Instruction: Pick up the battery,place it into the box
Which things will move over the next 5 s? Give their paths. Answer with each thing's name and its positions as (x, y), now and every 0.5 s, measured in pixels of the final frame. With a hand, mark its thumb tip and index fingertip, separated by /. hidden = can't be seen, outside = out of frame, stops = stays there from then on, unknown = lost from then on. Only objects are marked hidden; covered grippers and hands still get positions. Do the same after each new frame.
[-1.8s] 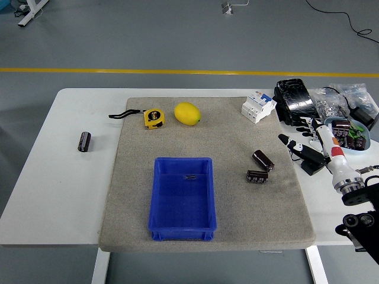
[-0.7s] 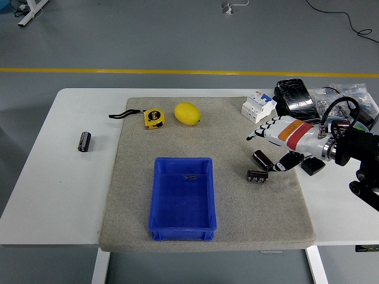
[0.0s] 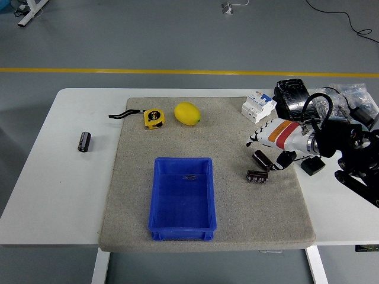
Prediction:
black cylindrical battery: (263, 160) (263, 160) (264, 160) (264, 161) (259, 155) (244, 142) (194, 175) (183, 204) (190, 209) (187, 212) (187, 212)
white five-fingered robot hand: (270, 169)/(247, 145) (271, 170)/(249, 149) (272, 172)/(252, 152) (272, 173)/(253, 154) (266, 166)/(248, 147) (249, 154)/(233, 132) (203, 188)/(178, 166) (193, 206)/(162, 183) (197, 190)/(163, 160) (226, 181)/(206, 156) (241, 181)/(232, 161)

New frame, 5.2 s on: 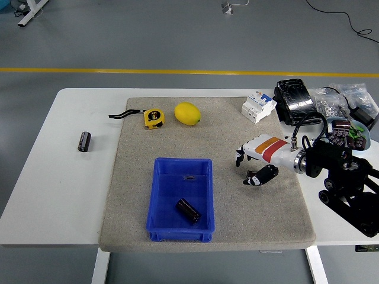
black cylindrical battery: (257, 176) (257, 176) (257, 176) (257, 176) (257, 176) (257, 178) (259, 176) (261, 175) (265, 172) (271, 171) (272, 172)
white five-fingered robot hand: (244, 182)/(237, 165) (245, 182)/(241, 167) (247, 178)/(242, 155) (251, 177)/(252, 152) (250, 186)/(252, 164) (251, 186)/(255, 172) (252, 182)/(256, 171) (253, 181)/(256, 170) (255, 179)/(258, 171) (257, 179)/(261, 171) (260, 181)/(263, 172)

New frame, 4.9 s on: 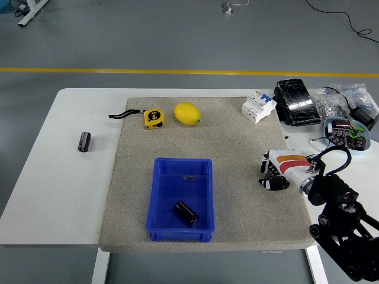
white five-fingered robot hand: (259, 180)/(262, 172) (261, 181)/(265, 172) (262, 183)/(266, 172) (262, 185)/(266, 173) (262, 187)/(267, 174) (265, 186)/(268, 174) (268, 183)/(269, 174) (268, 181)/(269, 173) (267, 180)/(268, 174) stops

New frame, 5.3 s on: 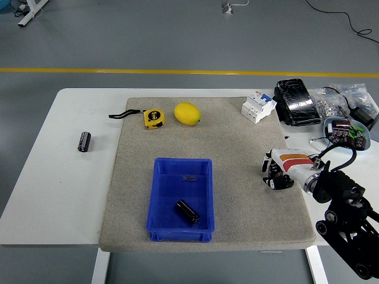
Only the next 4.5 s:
black cylindrical battery: (187, 212) (187, 212) (187, 212) (187, 212) (185, 213) (180, 216) (185, 214) stops
black cylindrical battery: (274, 170) (266, 158) (240, 153) (210, 172) (203, 190) (201, 202) stops
white five-fingered robot hand: (264, 179)/(264, 172) (256, 167)/(256, 160) (230, 162)/(230, 154) (201, 182)/(199, 174) (194, 201)/(192, 190) (181, 209)/(185, 188) (185, 195)/(189, 172) (219, 157)/(225, 140) (266, 155)/(275, 141) (288, 157)/(296, 147)

